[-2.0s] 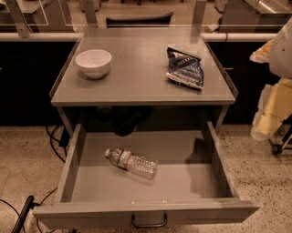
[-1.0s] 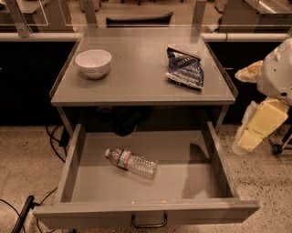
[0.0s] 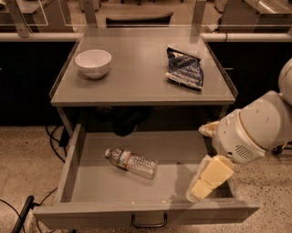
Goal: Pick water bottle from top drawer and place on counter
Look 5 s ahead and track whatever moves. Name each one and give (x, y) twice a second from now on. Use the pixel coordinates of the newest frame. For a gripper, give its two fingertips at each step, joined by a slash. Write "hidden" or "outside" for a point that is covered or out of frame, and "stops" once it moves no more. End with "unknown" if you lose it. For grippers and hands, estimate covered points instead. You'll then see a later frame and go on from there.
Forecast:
clear plastic water bottle: (132, 163) (132, 163) (132, 163) (132, 163) (132, 163) (132, 163) (132, 163) (133, 163) (130, 165) (126, 167) (125, 166)
robot gripper with yellow fingers: (191, 198)/(200, 130) (162, 187)/(177, 126) (156, 186)/(173, 129) (148, 181)/(169, 134) (138, 179)/(159, 138) (123, 180)/(146, 142) (114, 183)/(137, 147) (116, 191)/(137, 156) (119, 185)/(134, 160) (122, 178)/(132, 163) (123, 177)/(131, 163)

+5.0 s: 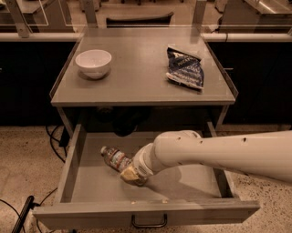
clear plastic water bottle: (125, 166) (126, 164) (127, 159) (127, 151) (128, 143) (131, 130) (139, 107) (141, 94) (138, 88) (135, 86) (135, 85)
robot gripper with yellow fingers: (123, 177)/(131, 163) (123, 175)/(132, 161) (125, 170)/(135, 153) (127, 162)/(136, 145) (129, 155)/(137, 136) (133, 142)/(141, 123) (140, 119)/(148, 99) (142, 104)/(149, 86) (139, 98)/(146, 81) (135, 95)/(142, 79) (135, 94)/(142, 78)

